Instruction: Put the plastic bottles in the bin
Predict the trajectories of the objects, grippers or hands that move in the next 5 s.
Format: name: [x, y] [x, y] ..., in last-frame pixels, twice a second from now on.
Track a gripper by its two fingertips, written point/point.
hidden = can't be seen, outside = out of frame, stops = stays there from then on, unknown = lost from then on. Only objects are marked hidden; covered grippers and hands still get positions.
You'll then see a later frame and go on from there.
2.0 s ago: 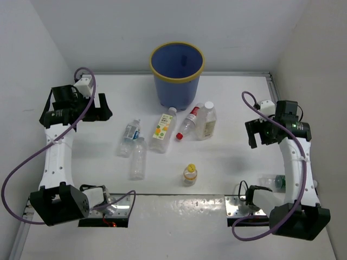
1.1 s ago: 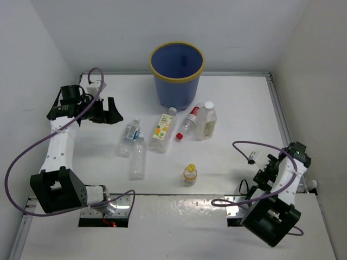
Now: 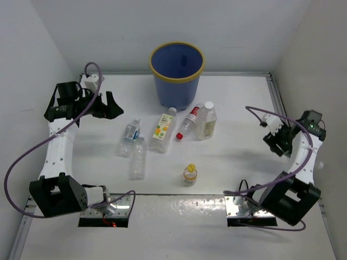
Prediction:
clear bottle with green label: [296, 154] [245, 103] [199, 91] [186, 89] [182, 78] [165, 32] [177, 58] hidden hidden hidden hidden
square bottle with white cap: [206, 121] [206, 121] [206, 121] [206, 121] [206, 121] [206, 121] [206, 121] [206, 120] [208, 110] [191, 65] [185, 62]
robot's left gripper: [110, 108]/[123, 111] [132, 86]/[142, 98] [165, 80]/[170, 92] [186, 85]/[191, 96] [187, 78]/[190, 83] [163, 19]/[171, 24] [161, 45]/[175, 51] [145, 68]/[160, 76] [143, 95]/[155, 107] [155, 117]/[170, 125] [156, 117]/[172, 124]
robot's right gripper: [271, 150]/[279, 140] [233, 93]/[243, 85] [189, 75]/[195, 74] [175, 72]/[181, 71] [182, 64]/[190, 65] [231, 75]/[244, 77] [201, 119]/[216, 111] [197, 115]/[214, 106] [202, 103]/[212, 98] [200, 32]/[215, 25] [182, 60]/[197, 53]

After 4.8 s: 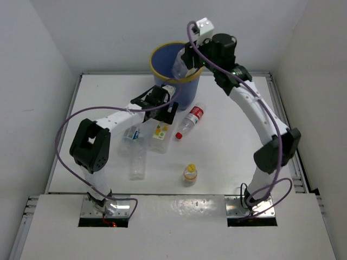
square bottle with white cap: [184, 62] [186, 62] [178, 57] [174, 57] [178, 57] stops
juice bottle with fruit label: [163, 131] [160, 131] [166, 99] [170, 54] [172, 42] [175, 54] [179, 63] [182, 69] stops
bottle with red cap and label: [191, 120] [191, 120] [191, 120] [191, 120] [191, 120] [191, 120] [191, 120] [190, 120] [187, 116] [185, 78] [176, 43]
robot's left gripper: [155, 114]/[171, 120] [156, 123]/[171, 129] [159, 120]/[172, 128] [148, 23]/[169, 32] [163, 48]/[177, 52] [159, 41]/[176, 47] [130, 38]/[150, 47] [133, 74]/[148, 80] [131, 80]/[145, 85] [132, 82]/[145, 88] [132, 82]/[145, 87]
robot's right gripper: [184, 55]/[195, 49] [182, 65]/[201, 56] [203, 55]/[225, 47] [214, 95]/[233, 89] [219, 101]/[238, 95] [218, 106]/[235, 101] [201, 126]/[209, 112] [194, 137]/[187, 122] [187, 125]/[185, 123] [177, 86]/[179, 82] [181, 19]/[185, 18]

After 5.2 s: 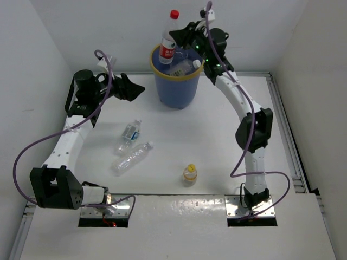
bottle with red cap and label: [169, 39] [165, 45] [165, 46] stops
water bottle with blue-green label: [128, 138] [128, 138] [128, 138] [128, 137] [130, 131] [144, 96] [166, 94] [176, 84] [195, 45] [197, 45] [195, 54]
robot's left gripper: [131, 82]/[144, 87] [124, 87]/[138, 91] [118, 110]/[133, 115] [124, 133]/[137, 139] [121, 133]/[133, 139] [137, 95]/[146, 101] [165, 93]/[170, 102] [161, 89]/[172, 102] [135, 71]/[151, 81] [131, 73]/[147, 82] [129, 83]/[145, 91]
robot's right gripper: [171, 32]/[174, 32] [159, 56]/[172, 53] [192, 29]/[209, 24] [198, 94]/[212, 87] [196, 99]/[209, 92] [189, 93]/[200, 87] [170, 73]/[180, 67] [172, 67]/[175, 66] [208, 17]/[214, 16] [199, 29]/[205, 27] [194, 37]/[200, 35]

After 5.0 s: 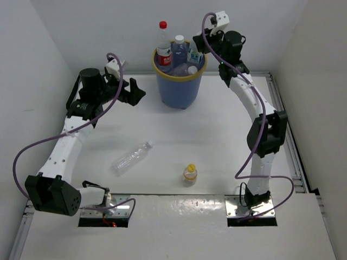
water bottle with blue-green label: [195, 54] [194, 62] [194, 64] stops
clear unlabelled bottle: [132, 158] [132, 159] [132, 159] [132, 159] [133, 160] [136, 147] [139, 69] [156, 50] [163, 55] [168, 62] [173, 67]
robot's left gripper: [129, 83]/[145, 92] [137, 122]/[149, 134] [145, 141]/[155, 154] [145, 140]/[152, 149] [146, 145]/[151, 151] [158, 128]/[162, 132] [136, 46]/[143, 52] [150, 26]/[157, 30] [157, 38]/[163, 42] [165, 52]/[170, 57] [165, 66]/[178, 78]
robot's right gripper: [194, 37]/[200, 35] [191, 50]/[207, 45] [218, 56]/[236, 51] [220, 70]/[237, 66] [222, 69]/[239, 65] [222, 70]/[239, 65] [222, 72]/[238, 67] [220, 76]/[236, 71] [219, 87]/[234, 82] [213, 100]/[226, 94] [203, 126]/[212, 114]

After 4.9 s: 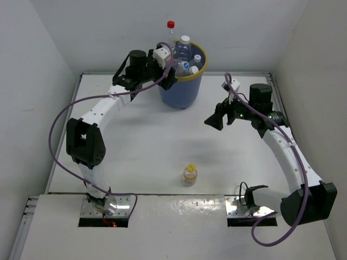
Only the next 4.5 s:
small bottle with yellow cap: [190, 175] [190, 175] [190, 175] [190, 175] [190, 174] [190, 150] [199, 55] [192, 36] [183, 52] [185, 57]
robot's left gripper: [164, 67]/[177, 80] [156, 37]/[173, 51] [141, 75]/[157, 87] [140, 81]/[155, 93] [140, 84]/[156, 95] [141, 85]/[156, 96] [142, 86]/[157, 97] [142, 87]/[157, 97] [138, 90]/[153, 100] [120, 92]/[138, 97]
robot's right gripper: [205, 121]/[215, 110] [199, 142]/[207, 129] [194, 169]/[196, 154] [191, 177]/[190, 163] [190, 172]/[190, 164] [189, 153]/[190, 147] [215, 42]/[219, 40] [204, 33]/[208, 33] [189, 52]/[194, 52] [204, 53]/[216, 52]

